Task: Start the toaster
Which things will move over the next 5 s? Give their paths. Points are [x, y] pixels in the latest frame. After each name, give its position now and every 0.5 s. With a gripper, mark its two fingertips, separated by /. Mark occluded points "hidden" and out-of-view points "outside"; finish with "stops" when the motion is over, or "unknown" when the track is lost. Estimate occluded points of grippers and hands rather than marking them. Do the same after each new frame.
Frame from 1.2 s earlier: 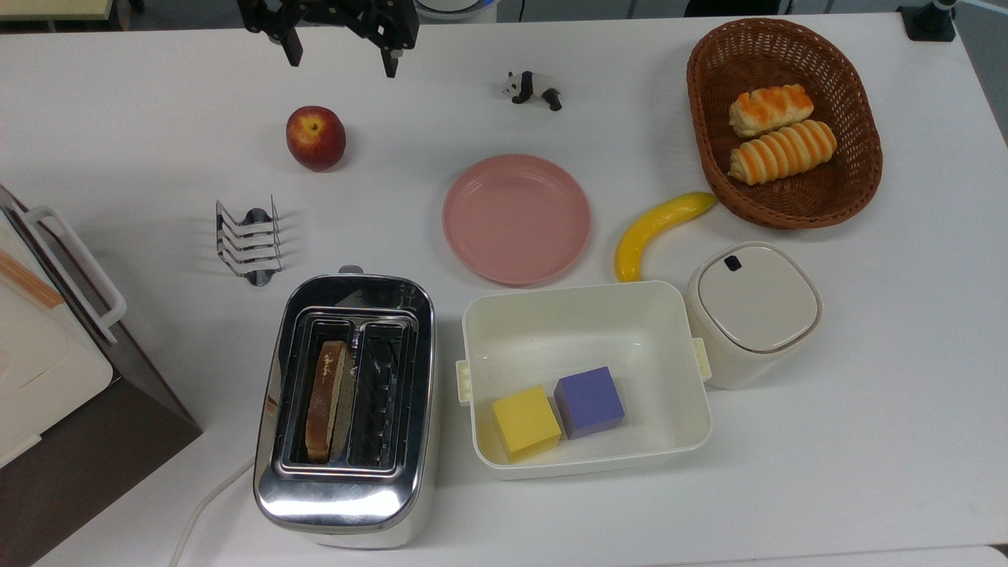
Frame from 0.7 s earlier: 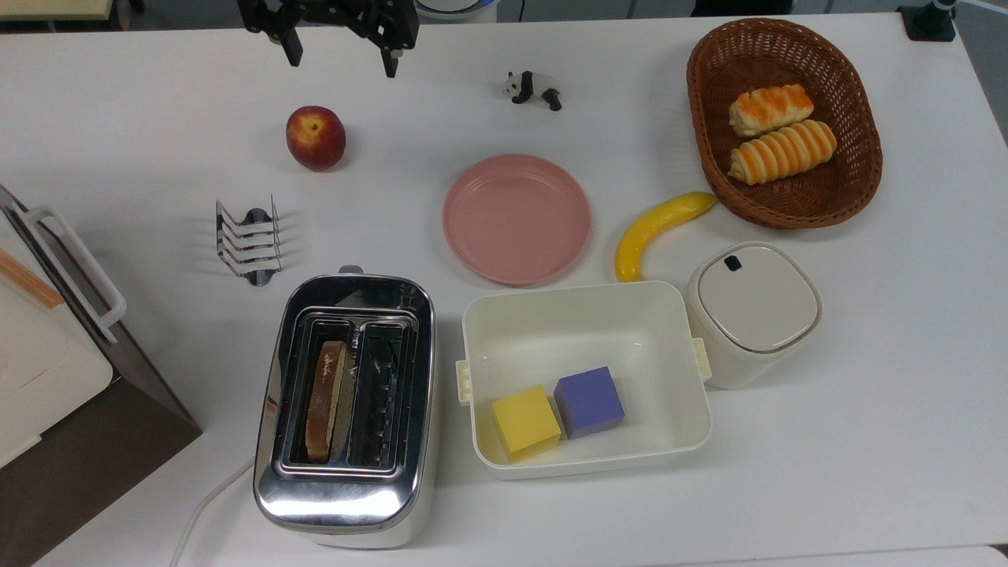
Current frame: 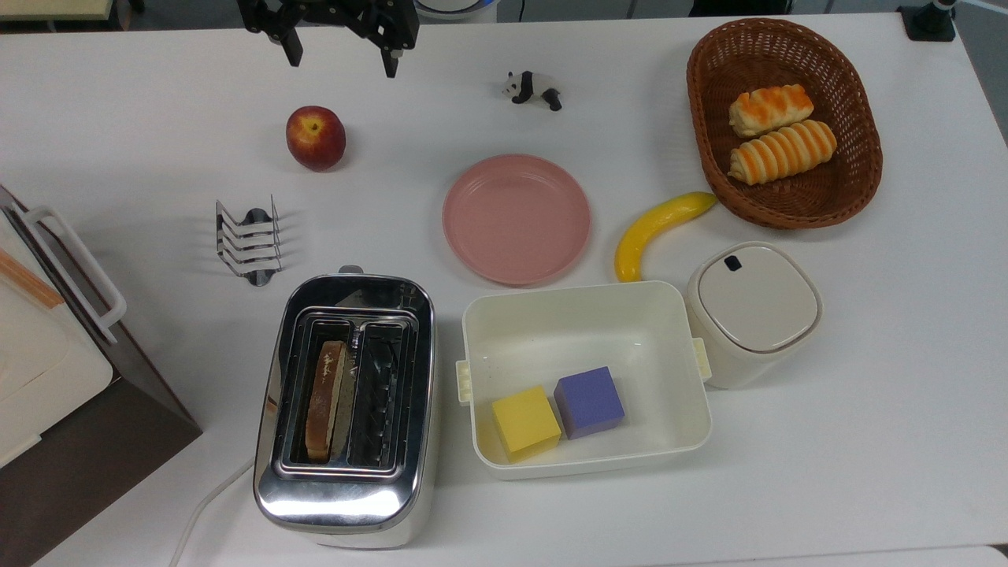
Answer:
gripper: [303, 61]/[389, 71] [303, 61]/[390, 72] [307, 64]/[393, 74] [315, 77]/[386, 84] [342, 159]/[344, 159] [341, 248]/[342, 248] [342, 288]/[343, 288] [345, 298]/[346, 298] [337, 281]/[338, 281] [332, 236]/[341, 237] [329, 152]/[408, 162]

